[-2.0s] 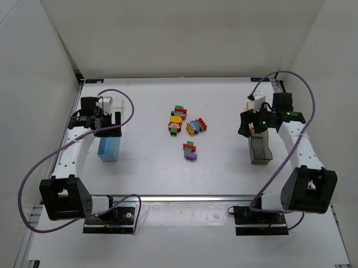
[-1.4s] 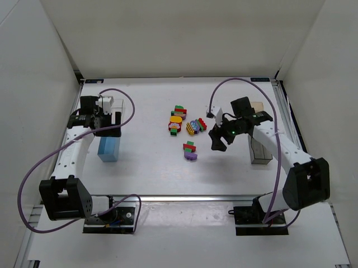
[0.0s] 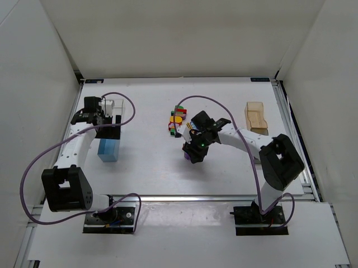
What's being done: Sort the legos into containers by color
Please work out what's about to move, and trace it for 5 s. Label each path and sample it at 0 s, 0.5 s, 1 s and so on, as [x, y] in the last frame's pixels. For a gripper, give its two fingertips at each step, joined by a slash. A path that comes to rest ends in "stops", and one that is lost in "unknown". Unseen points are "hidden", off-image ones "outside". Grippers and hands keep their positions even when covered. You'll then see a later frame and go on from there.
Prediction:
purple lego brick: [191, 156] [191, 156] [191, 156] [191, 156] [193, 157] hidden hidden hidden hidden [181, 158] [188, 148]
small green lego brick: hidden hidden hidden hidden hidden [185, 146] [180, 146] [174, 145] [170, 144] [163, 139] [145, 133]
red lego brick: hidden hidden hidden hidden hidden [186, 150] [180, 150] [174, 150] [170, 148] [162, 144] [146, 137]
small green lego brick: hidden hidden hidden hidden hidden hidden [181, 155] [176, 154] [172, 153] [166, 148] [149, 141]
robot's left gripper: [100, 137]/[118, 138] [100, 137]/[118, 138] [99, 136]/[117, 137] [101, 138]/[119, 139] [106, 140]/[124, 141] [139, 136]/[149, 135] [160, 137]/[168, 138] [166, 143]/[174, 146] [168, 146]/[171, 147] [157, 129]/[161, 129] [139, 132]/[144, 132]
robot's right gripper: [192, 162]/[194, 155] [189, 160]/[191, 153] [193, 165]/[195, 159] [192, 162]/[193, 157] [194, 161]/[195, 158] [199, 157]/[199, 154] [186, 160]/[185, 157] [180, 158]/[179, 155] [181, 157]/[179, 154] [187, 164]/[186, 161] [187, 155]/[186, 151]

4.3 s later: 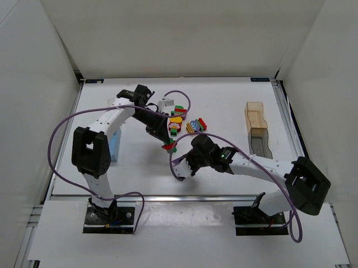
purple lego brick: [178, 162] [185, 152] [204, 137] [237, 117] [254, 115] [255, 122] hidden hidden hidden hidden hidden
small green lego brick: [169, 142] [152, 135] [143, 130] [146, 125] [148, 122] [156, 122] [167, 118] [166, 114] [169, 114] [170, 114] [168, 112]
red lego brick: [168, 146] [152, 139] [144, 133] [146, 128] [148, 126] [157, 126] [169, 123] [168, 118] [171, 118] [172, 119] [176, 123]
small green lego brick: [172, 150] [155, 143] [147, 137] [150, 132] [151, 130] [161, 130] [174, 127] [173, 121] [175, 122] hidden [182, 131]
robot's left gripper: [166, 141]/[169, 142] [144, 127]/[148, 127] [138, 135]/[144, 136] [144, 123]/[149, 125] [143, 123]/[149, 124] [150, 123]/[155, 124] [166, 120]/[166, 120] [165, 115]/[165, 115] [167, 115]/[167, 115] stops
robot's right gripper: [184, 160]/[182, 157] [188, 162]/[186, 159] [217, 130]/[219, 128] [253, 114]/[255, 113] [250, 118]/[258, 116] [232, 109]/[239, 104] [190, 118]/[191, 116] [183, 122]/[182, 120] [179, 123]/[178, 120] [176, 123]/[175, 121] [174, 125]/[174, 124]

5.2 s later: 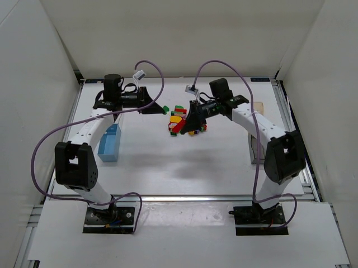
small green lego brick: [165, 109] [138, 105] hidden [111, 134] [108, 145] [112, 142] stops
red lego brick: [179, 126] [202, 123] [211, 121] [212, 121] [212, 121] [190, 123] [174, 121] [170, 121] [169, 125] [168, 128] [167, 125]
robot's left gripper: [164, 110]/[164, 111] [133, 105]/[139, 105] [113, 116]/[120, 115] [108, 134]/[115, 133] [99, 137]/[117, 136] [138, 112]/[144, 111] [161, 119]/[162, 119] [168, 125]/[170, 128] stops
robot's right gripper: [180, 131]/[180, 129] [203, 129]/[204, 126] [211, 127]/[213, 124] [212, 126]/[214, 123] [212, 126]/[213, 124] [190, 129]/[190, 126] [174, 127]/[173, 124] [168, 126]/[167, 124] [169, 130]/[168, 128] stops

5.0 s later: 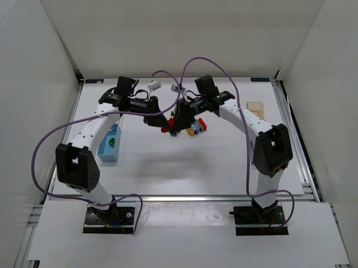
red lego brick: [167, 126] [131, 95] [115, 105] [111, 111] [115, 120] [113, 123] [113, 123] [113, 123] hidden [113, 123] [113, 123]
small green lego brick: hidden [180, 139] [180, 132] [180, 129] [176, 128] [166, 125] hidden hidden [105, 136] hidden hidden
robot's left gripper: [170, 124]/[171, 126] [131, 94]/[134, 94] [111, 100]/[117, 100] [108, 110]/[115, 109] [110, 112]/[122, 111] [91, 82]/[104, 80] [93, 95]/[107, 91] [88, 101]/[103, 96] [86, 102]/[102, 97] [86, 102]/[102, 97] [93, 95]/[106, 90]
robot's right gripper: [169, 131]/[168, 129] [179, 141]/[178, 138] [180, 133]/[180, 130] [180, 131]/[180, 129] [179, 131]/[180, 128] [148, 126]/[149, 123] [119, 132]/[121, 129] [111, 130]/[113, 127] [103, 138]/[105, 134] [104, 142]/[107, 133] [124, 125]/[127, 116]

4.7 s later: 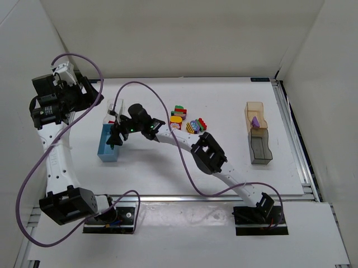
multicolored lego stack with flower piece: [177, 118] [177, 118] [177, 118] [177, 118] [177, 118] [178, 118] [179, 119] [178, 117] [179, 119] [183, 124] [184, 122]
robot's left gripper: [86, 101]/[102, 96] [112, 94]/[124, 91] [155, 121]/[167, 123] [162, 129]/[175, 130] [167, 133]/[180, 135] [169, 131]/[181, 133] [171, 129]/[178, 130] [161, 131]/[167, 133] [164, 133]/[169, 139] [164, 133]/[169, 138] [165, 131]/[170, 136]
robot's right gripper: [107, 142]/[110, 133] [156, 97]/[161, 87] [219, 109]/[229, 103] [229, 111]/[240, 107] [236, 110]/[248, 107] [237, 115]/[248, 111] [235, 119]/[246, 116] [220, 116]/[229, 116] [200, 106]/[205, 108] [194, 109]/[201, 110] [194, 109]/[198, 110]

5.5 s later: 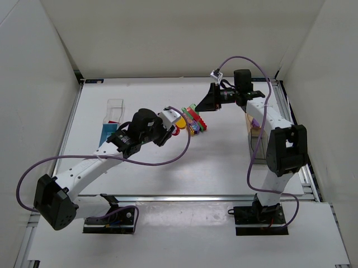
square green lego brick: hidden hidden hidden hidden hidden hidden [109, 145] [109, 150] [110, 153] stops
multicolored lego stack with flower piece: [185, 119] [185, 119] [191, 119] [198, 118] [202, 118] [202, 119] [201, 120] [192, 120] [185, 122] [181, 123] [180, 123]
robot's left gripper: [166, 129]/[171, 135] [165, 130]/[171, 136] [164, 131]/[170, 137] [156, 127]/[163, 131] [116, 132]/[123, 130] [103, 140]/[110, 138] [103, 141]/[118, 137] [139, 123]/[145, 122] [159, 129]/[160, 127] [163, 128]/[162, 132] [167, 128]/[165, 134]
robot's right gripper: [195, 109]/[196, 110] [194, 109]/[195, 109] [207, 104]/[208, 106] [211, 104]/[212, 105] [214, 106]/[215, 107] [213, 106]/[214, 107] [212, 107]/[213, 107] [206, 106]/[207, 107] [192, 107]/[193, 108] [190, 107]/[191, 108] [188, 108]/[188, 108]

